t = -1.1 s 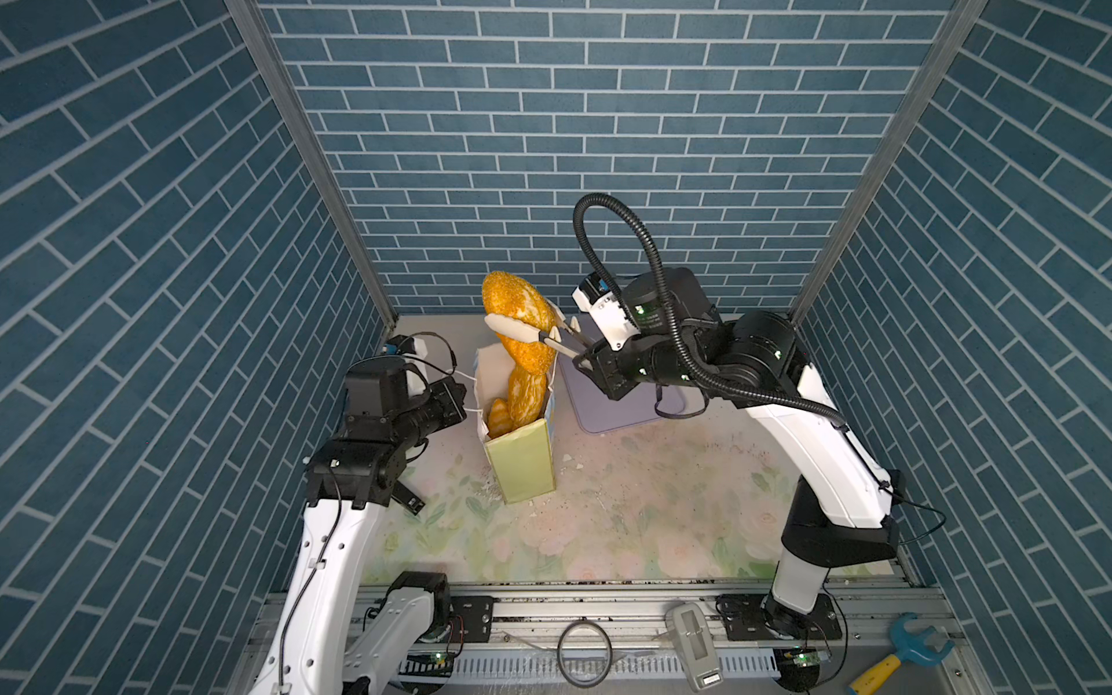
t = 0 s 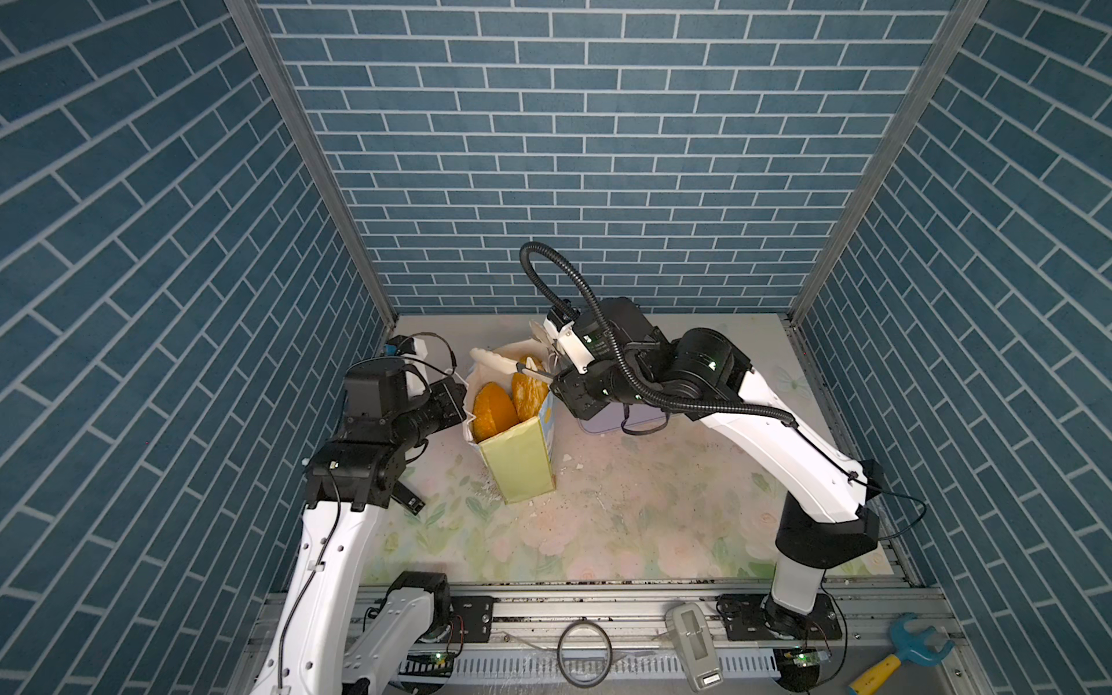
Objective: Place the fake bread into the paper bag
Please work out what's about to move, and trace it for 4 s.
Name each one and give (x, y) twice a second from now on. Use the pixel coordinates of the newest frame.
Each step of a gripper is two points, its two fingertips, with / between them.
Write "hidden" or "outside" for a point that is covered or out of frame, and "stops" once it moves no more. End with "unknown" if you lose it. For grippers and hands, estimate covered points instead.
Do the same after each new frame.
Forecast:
metal tongs with cream tips: (532, 361) (602, 341) (685, 325) (730, 393) (724, 420) stops
robot's left gripper: (465, 388)/(465, 388) (452, 377)/(464, 373) (378, 367)/(410, 355) (387, 396)/(416, 382) (392, 403)/(420, 389) (399, 442)/(428, 431) (421, 431)/(451, 427) (433, 411)/(462, 409) (437, 409)/(470, 408)
robot's right gripper: (553, 389)/(576, 372) (591, 333)/(612, 321) (693, 341)/(714, 337) (730, 408)/(750, 408) (717, 434)/(750, 434) (738, 410)/(784, 413) stops

